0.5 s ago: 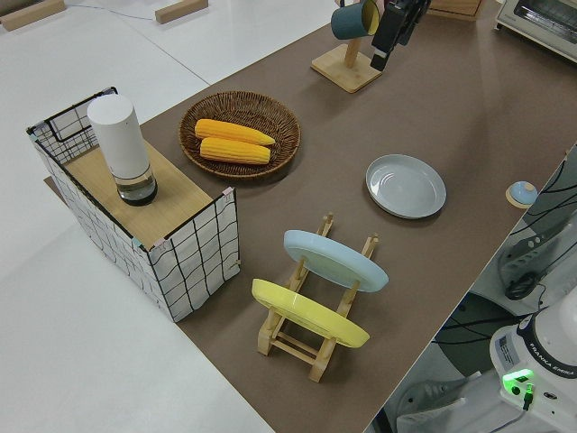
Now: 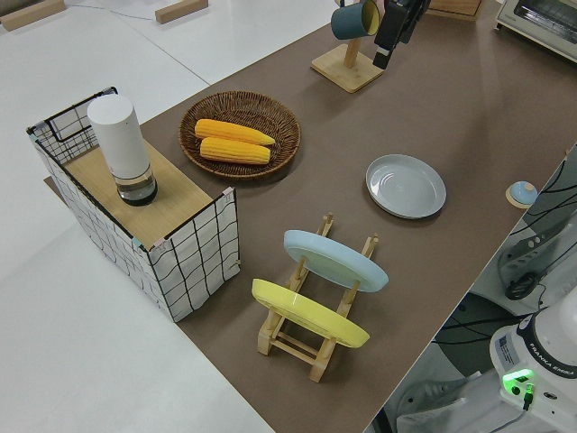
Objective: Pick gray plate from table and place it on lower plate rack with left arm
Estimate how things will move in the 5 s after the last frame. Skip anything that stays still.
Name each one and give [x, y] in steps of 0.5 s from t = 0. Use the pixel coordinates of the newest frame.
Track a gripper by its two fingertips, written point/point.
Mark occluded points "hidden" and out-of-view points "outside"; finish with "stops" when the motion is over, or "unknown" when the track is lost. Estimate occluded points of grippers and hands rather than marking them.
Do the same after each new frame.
gray plate: [406, 186] [406, 186] [406, 186] [406, 186] [406, 186] [406, 186] [406, 186] [405, 183] [399, 169] [394, 155] [388, 149]
robot gripper: [380, 68]/[384, 60] [376, 82]/[381, 72] [372, 96]/[377, 85] [376, 133]/[382, 119] [380, 174]/[388, 157] [385, 212]/[394, 192] [388, 214]/[396, 198] [389, 212]/[396, 199] [385, 194]/[391, 183] [382, 176]/[386, 168] [378, 164]/[380, 158]

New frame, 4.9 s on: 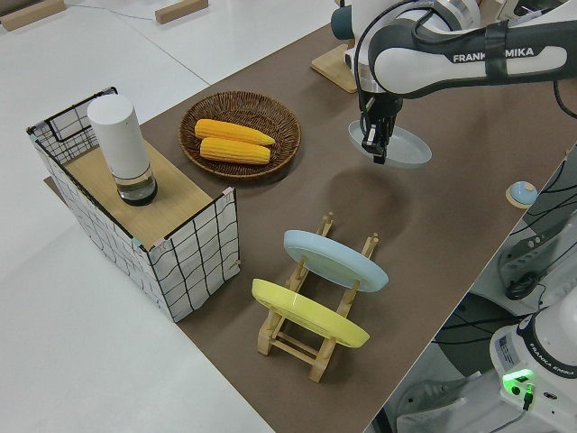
gray plate: [390, 144] [380, 161] [369, 178] [360, 192] [359, 197] [358, 202] [358, 206] [357, 210] [357, 214] [356, 217] [355, 220]
robot gripper: [380, 162]/[382, 156] [373, 169]/[376, 163] [367, 175]/[369, 170] [362, 181]/[364, 176] [364, 184]/[366, 178] [366, 187]/[368, 181] [367, 190]/[368, 183] [366, 193]/[368, 186] [365, 197]/[367, 189] [366, 185]/[370, 179] [370, 164]/[376, 160]

